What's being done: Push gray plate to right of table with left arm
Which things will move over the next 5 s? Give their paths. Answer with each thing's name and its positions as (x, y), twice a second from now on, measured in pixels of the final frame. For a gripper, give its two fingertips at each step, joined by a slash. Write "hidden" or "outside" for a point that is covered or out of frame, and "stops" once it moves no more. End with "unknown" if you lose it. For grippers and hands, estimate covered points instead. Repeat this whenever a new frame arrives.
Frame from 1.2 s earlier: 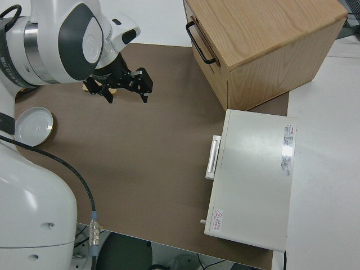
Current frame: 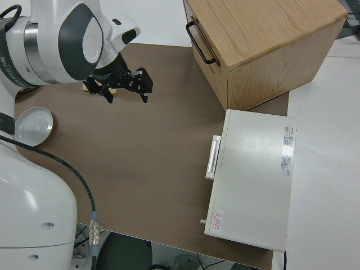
gray plate: (34, 127) (34, 127) (34, 127) (35, 127) (36, 127) (37, 126) (37, 126) (37, 125) (44, 124) (55, 124) (76, 128)
left gripper: (2, 103)/(20, 84) (3, 118)/(19, 102) (6, 126)/(19, 114) (13, 126)/(21, 118) (19, 126)/(24, 122) (22, 125)/(25, 123) (21, 124)/(24, 123) (22, 124)/(24, 123) (28, 125)/(30, 123) (39, 126)/(41, 125) (58, 132)/(60, 130)

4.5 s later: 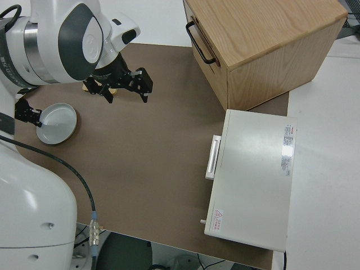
gray plate: (56, 124) (77, 128) (95, 135) (112, 141) (129, 148) (132, 150) (136, 152) (139, 154) stops
left gripper: (39, 127)/(42, 125) (59, 132)/(61, 131) (75, 140)/(78, 139) (91, 148)/(94, 147) (107, 156)/(110, 155) (106, 159)/(115, 156) (104, 161)/(119, 157) (101, 162)/(122, 156) (67, 139)/(92, 134) (44, 118)/(71, 115) (33, 102)/(60, 97)

